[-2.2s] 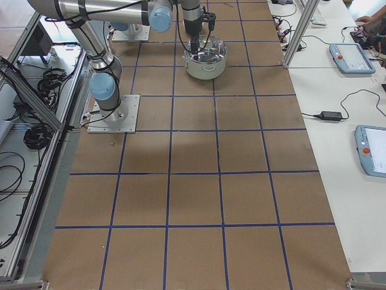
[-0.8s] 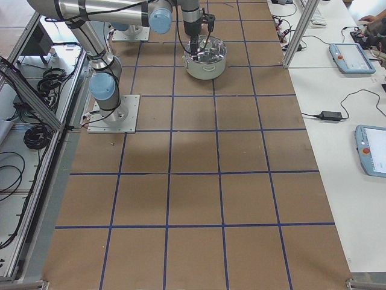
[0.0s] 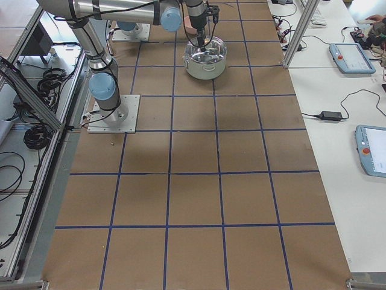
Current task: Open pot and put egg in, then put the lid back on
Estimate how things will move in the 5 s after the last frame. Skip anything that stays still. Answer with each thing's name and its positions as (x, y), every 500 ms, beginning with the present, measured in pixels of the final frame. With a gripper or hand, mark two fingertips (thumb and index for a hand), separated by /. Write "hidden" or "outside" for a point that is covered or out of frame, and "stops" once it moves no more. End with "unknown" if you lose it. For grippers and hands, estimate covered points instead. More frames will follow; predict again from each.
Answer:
glass pot lid: (205, 50) (205, 50) (205, 50) (205, 50) (206, 50) (206, 50) (206, 53) (207, 56) (207, 59) (205, 61) (204, 62)
robot's left gripper: outside/(199, 1) (197, 3)/(195, 9) (198, 15)/(196, 22) (197, 18)/(195, 25) (194, 21)/(192, 28) (192, 23)/(191, 29) stops
robot's right gripper: (204, 40)/(204, 51) (207, 32)/(207, 43) (209, 35)/(209, 46) (209, 38)/(208, 48) (209, 42)/(209, 48) (209, 41)/(210, 46) (208, 46)/(210, 52) (208, 49)/(210, 54) (210, 52)/(212, 57) (210, 50)/(213, 55) (207, 52)/(209, 57)

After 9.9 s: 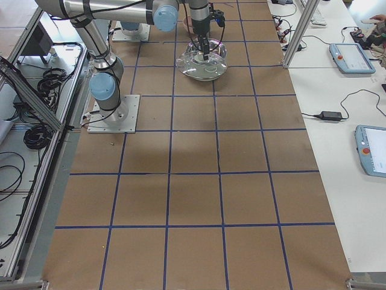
glass pot lid: (201, 64) (201, 64) (201, 64) (201, 64) (201, 64) (202, 64) (202, 65) (202, 65) (202, 65) (203, 61) (206, 55)
robot's left gripper: (193, 28)/(193, 31) (194, 23)/(194, 27) (198, 14)/(198, 17) (203, 14)/(204, 18) (214, 25)/(214, 29) (216, 43)/(217, 47) (211, 53)/(212, 58) (208, 57)/(209, 61) (211, 50)/(212, 57) (215, 28)/(217, 35) outside/(210, 6)

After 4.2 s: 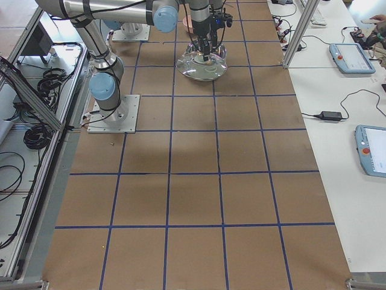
glass pot lid: (201, 65) (204, 59) (207, 52) (210, 46) (209, 47) (208, 48) stops
human hand: (375, 22)/(369, 19) (370, 23)/(365, 20) (366, 24)/(360, 20) (362, 25)/(356, 21) (364, 20)/(357, 17) (366, 14)/(359, 13) (369, 9)/(360, 10) outside outside outside outside
robot's left gripper: (213, 45)/(214, 52) (214, 16)/(216, 23) outside/(208, 1) outside stops
robot's right gripper: (204, 55)/(206, 60) (205, 55)/(207, 60) (212, 45)/(214, 51) (214, 37)/(215, 43) (213, 37)/(213, 42) (212, 37)/(213, 43) (210, 41)/(210, 47) (210, 42)/(210, 48) (210, 42)/(210, 48) (210, 42)/(210, 48) (213, 42)/(213, 49)

